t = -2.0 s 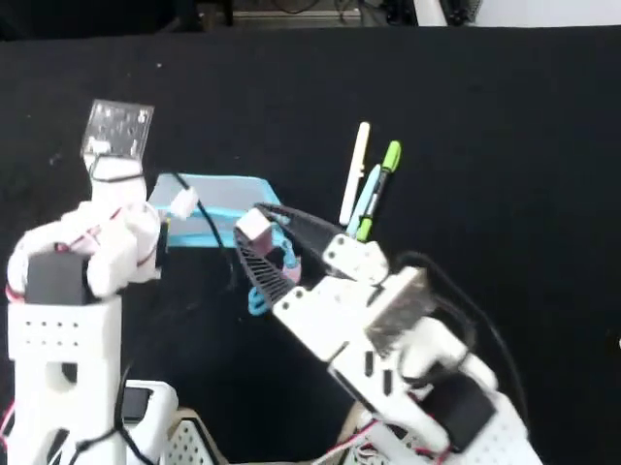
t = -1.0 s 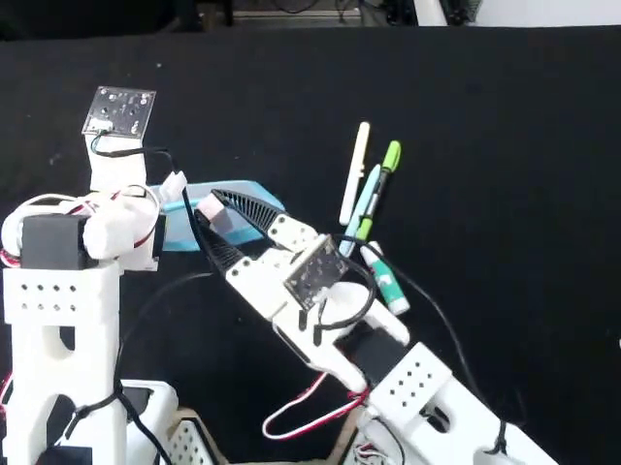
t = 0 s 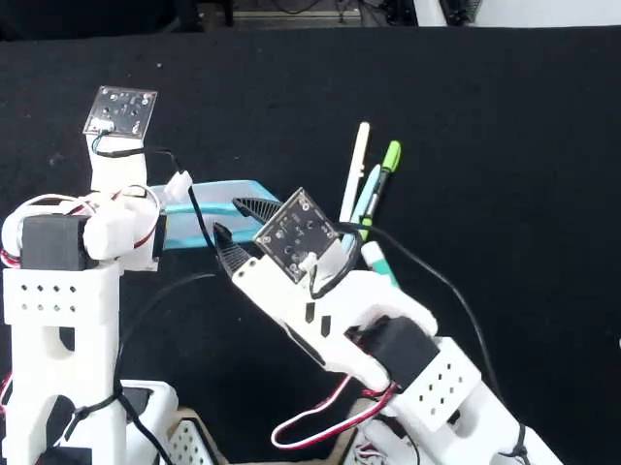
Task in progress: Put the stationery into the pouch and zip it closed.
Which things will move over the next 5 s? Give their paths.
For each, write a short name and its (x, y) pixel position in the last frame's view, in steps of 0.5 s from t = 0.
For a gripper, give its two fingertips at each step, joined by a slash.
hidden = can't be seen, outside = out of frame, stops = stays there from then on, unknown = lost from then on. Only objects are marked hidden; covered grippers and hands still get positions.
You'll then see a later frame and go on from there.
green and white glue stick: (385, 278) hidden hidden (385, 278) (389, 275) (371, 266) (313, 257) (253, 240) (222, 225) (233, 223) hidden
right gripper: (214, 224)/(234, 201) (315, 213)/(337, 198) (360, 224)/(386, 216) (364, 246)/(392, 240) (369, 253)/(392, 246) (351, 250)/(374, 238) (287, 252)/(316, 225) (230, 240)/(257, 211) (204, 229)/(227, 201) (217, 228)/(240, 202) (256, 218)/(277, 195)

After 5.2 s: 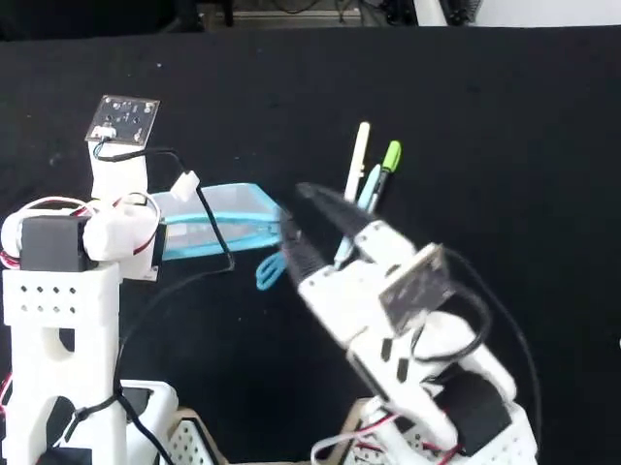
green and black highlighter: (378, 191) (378, 191) (378, 191) (378, 191) (378, 191) (382, 196) (390, 208) (399, 220) (403, 251) (409, 304) (406, 303)
right gripper: (279, 209)/(299, 188) (351, 221)/(376, 208) (370, 190)/(394, 186) (381, 171)/(405, 171) (382, 159)/(403, 162) (384, 160)/(403, 163) (386, 169)/(404, 170) (389, 178)/(404, 178) (387, 207)/(402, 205) (387, 261)/(403, 256) (386, 260)/(406, 254)

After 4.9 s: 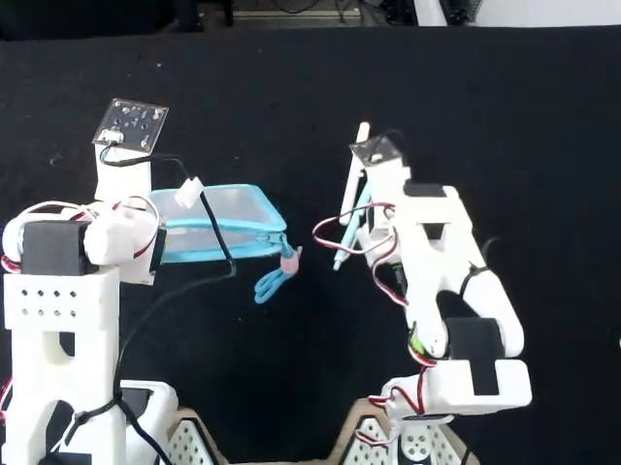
green and black highlighter: (406, 303) (408, 300) (382, 275) (310, 235) (258, 216) (240, 202) (229, 205) hidden hidden hidden hidden
right gripper: (384, 260)/(407, 253) (390, 258)/(405, 253) (363, 229)/(382, 221) (292, 188)/(318, 172) (245, 180)/(271, 160) (230, 171)/(256, 154) (228, 190)/(253, 173) (224, 220)/(248, 199) (324, 199)/(351, 188) (375, 209)/(405, 207) (368, 202)/(394, 206)

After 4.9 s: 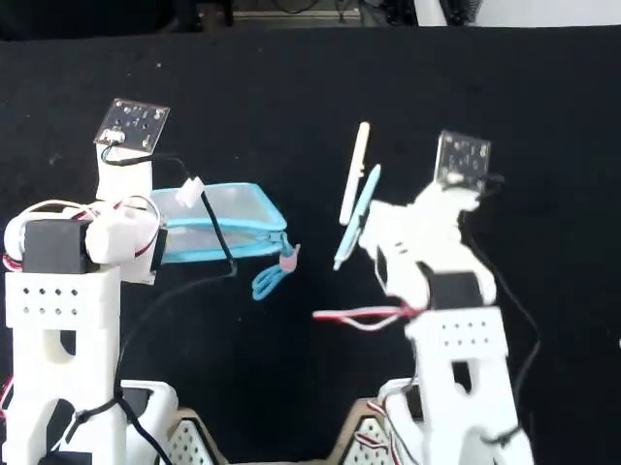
light blue pen: (358, 216) (358, 216) (358, 216) (358, 216) (363, 216) (388, 223) (403, 253) (413, 287) (413, 291) (421, 272) (367, 261)
right gripper: (369, 205)/(395, 209) (365, 187)/(390, 194) (365, 174)/(389, 182) (366, 173)/(387, 179) (371, 174)/(386, 178) (384, 181)/(398, 182) (384, 214)/(396, 210) (388, 249)/(401, 243) (391, 252)/(404, 246) (399, 234)/(413, 229) (352, 233)/(367, 223)

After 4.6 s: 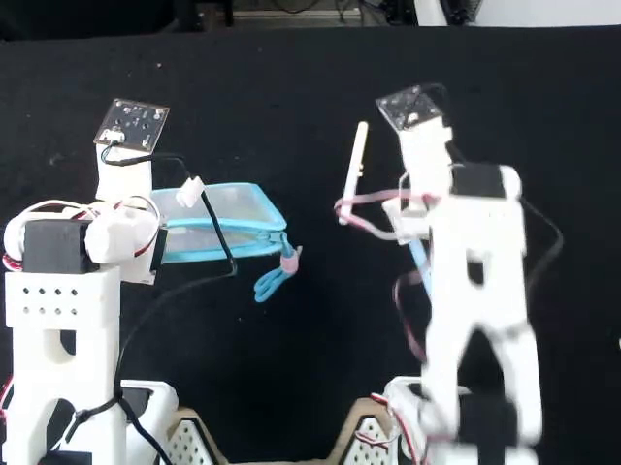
light blue pen: (423, 267) (353, 259) (283, 250) (243, 244) (221, 243) hidden hidden hidden hidden hidden hidden
right gripper: (401, 230)/(415, 225) (339, 234)/(355, 223) (278, 238)/(294, 222) (244, 247)/(261, 225) (228, 262)/(246, 234) (245, 260)/(263, 237) (292, 233)/(309, 220) (343, 196)/(360, 190) (351, 183)/(370, 178) (349, 163)/(370, 159) (351, 142)/(374, 142)

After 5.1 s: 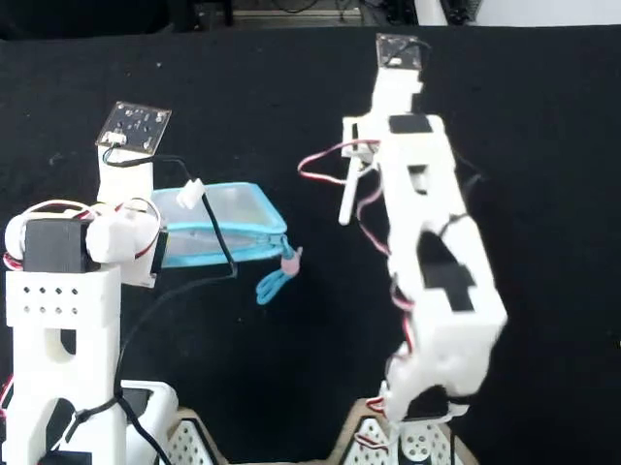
white pen: (354, 173) (354, 173) (354, 173) (354, 173) (354, 173) (364, 178) (376, 206) (384, 212) (391, 224) (354, 222) (313, 223)
right gripper: (351, 139)/(375, 139) (352, 135)/(375, 136) (353, 133)/(375, 135) (354, 132)/(375, 134) (353, 133)/(371, 134) (363, 136)/(377, 138) (368, 164)/(382, 164) (370, 171)/(384, 168) (377, 177)/(392, 173) (345, 182)/(365, 173) (310, 195)/(332, 180)

